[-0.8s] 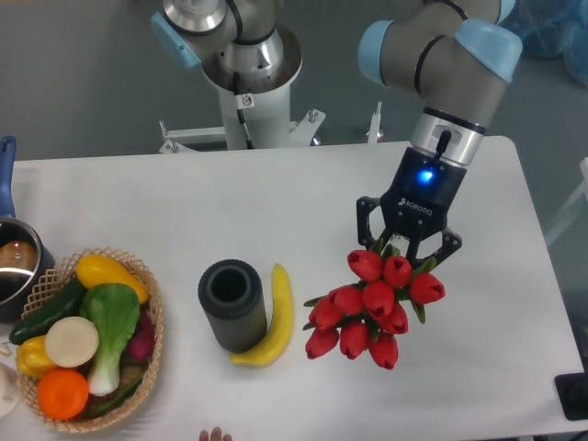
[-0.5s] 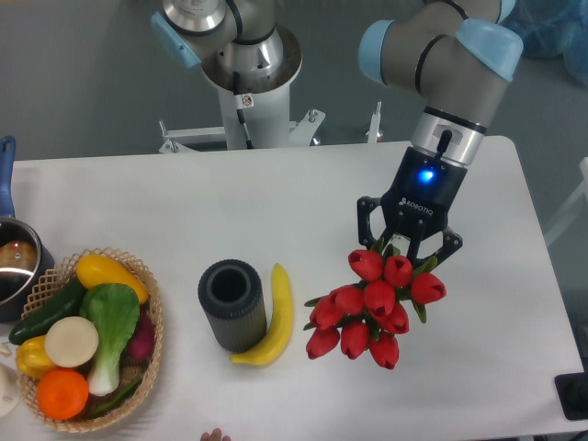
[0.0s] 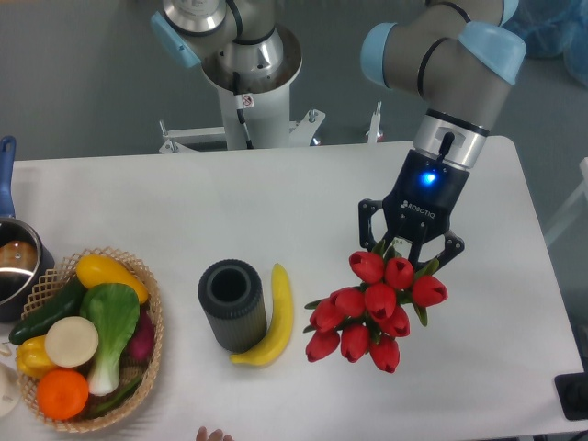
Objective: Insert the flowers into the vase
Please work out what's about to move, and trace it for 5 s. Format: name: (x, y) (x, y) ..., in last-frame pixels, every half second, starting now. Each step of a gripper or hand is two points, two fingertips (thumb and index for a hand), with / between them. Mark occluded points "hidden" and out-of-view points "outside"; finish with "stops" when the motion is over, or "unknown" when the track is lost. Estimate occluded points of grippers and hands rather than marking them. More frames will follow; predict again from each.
red tulip bouquet: (375, 309) (346, 298) (270, 274) (215, 212) (194, 188) (192, 192) (195, 200) (207, 216) (226, 232) (239, 245) (240, 250)
human hand: (187, 439)/(202, 429) (189, 439)/(205, 426) (194, 439)/(212, 430) (193, 439)/(209, 420) (191, 439)/(207, 433) (190, 439)/(206, 423) (191, 439)/(206, 425) (194, 439)/(210, 430) (195, 439)/(212, 428) (197, 439)/(212, 431) (196, 439)/(210, 438)
gripper: (395, 295)/(368, 282) (370, 296)/(344, 281) (296, 290)/(272, 269) (244, 264)/(223, 240) (214, 237)/(196, 214) (208, 240)/(191, 217) (210, 248)/(194, 226) (217, 257)/(201, 235) (231, 269)/(215, 247) (244, 279)/(227, 258) (245, 282)/(228, 262)

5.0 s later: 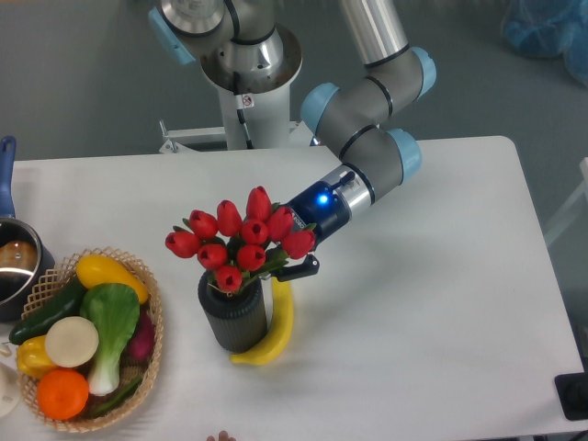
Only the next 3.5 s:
red tulip bouquet: (240, 250) (245, 253) (239, 266) (234, 275) stops
human hand: (196, 439)/(210, 438) (195, 439)/(210, 425) (195, 439)/(211, 421) (196, 439)/(211, 418) outside outside outside (191, 439)/(206, 427)
gripper: (245, 282)/(228, 262) (246, 288)/(229, 266) (251, 294)/(227, 264) (263, 296)/(227, 251) (286, 280)/(247, 240) (336, 251)/(292, 219) (416, 198)/(366, 180) unknown

